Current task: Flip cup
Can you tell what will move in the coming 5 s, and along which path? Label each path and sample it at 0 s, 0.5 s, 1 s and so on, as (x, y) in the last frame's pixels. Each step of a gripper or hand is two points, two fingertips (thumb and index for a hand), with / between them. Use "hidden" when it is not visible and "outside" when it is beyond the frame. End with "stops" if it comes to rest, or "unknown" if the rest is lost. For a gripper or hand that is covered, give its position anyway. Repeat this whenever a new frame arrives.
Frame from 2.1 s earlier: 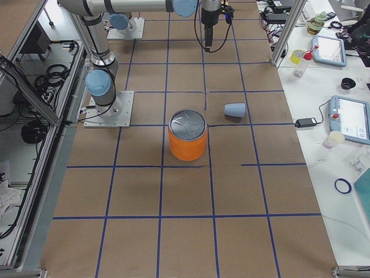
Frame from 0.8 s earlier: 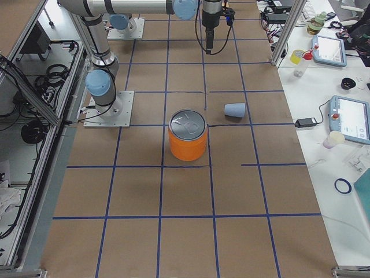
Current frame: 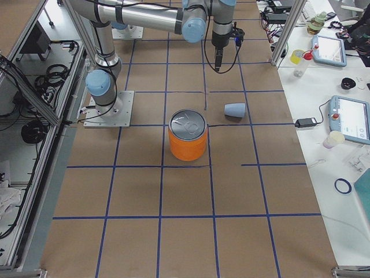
light blue cup: (235, 110) (235, 110) (235, 110) (235, 110) (237, 108) (240, 106) (240, 100) (232, 83) (223, 65) (216, 50) (213, 51)
robot gripper: (217, 71)/(217, 65) (223, 86)/(223, 79) (227, 100)/(227, 93) (228, 113)/(228, 106) (232, 112)/(231, 105) (235, 110)/(234, 103) (236, 105)/(236, 98) (228, 86)/(231, 81) (219, 66)/(225, 64) (212, 49)/(220, 49) (209, 50)/(217, 50)
human hand: outside outside outside outside outside outside outside outside outside (321, 9)/(317, 7) (328, 7)/(325, 5)

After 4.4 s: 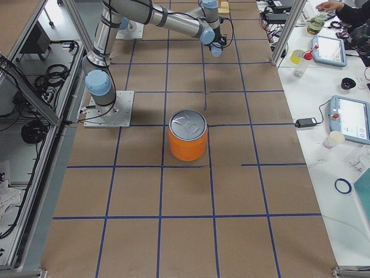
light blue cup: (216, 50) (213, 51) (210, 51) stops
robot gripper: (212, 49)/(220, 49) (209, 49)/(217, 50) (206, 50)/(214, 50) (205, 50)/(213, 50) (205, 49)/(214, 50) (212, 52)/(214, 51) (218, 56)/(214, 53) (217, 59)/(214, 55) (216, 62)/(215, 57) (213, 61)/(213, 55) (208, 54)/(208, 48)
human hand: (320, 9)/(316, 7) (327, 7)/(324, 5) (334, 6)/(332, 3) (334, 4)/(333, 1) (328, 3)/(326, 1) (326, 4)/(324, 2) stops

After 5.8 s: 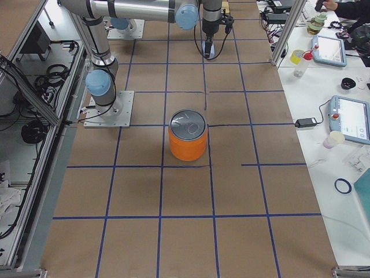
light blue cup: (209, 49) (209, 49) (209, 49) (209, 49) (209, 49) (210, 49) (212, 46) (216, 41) hidden hidden hidden

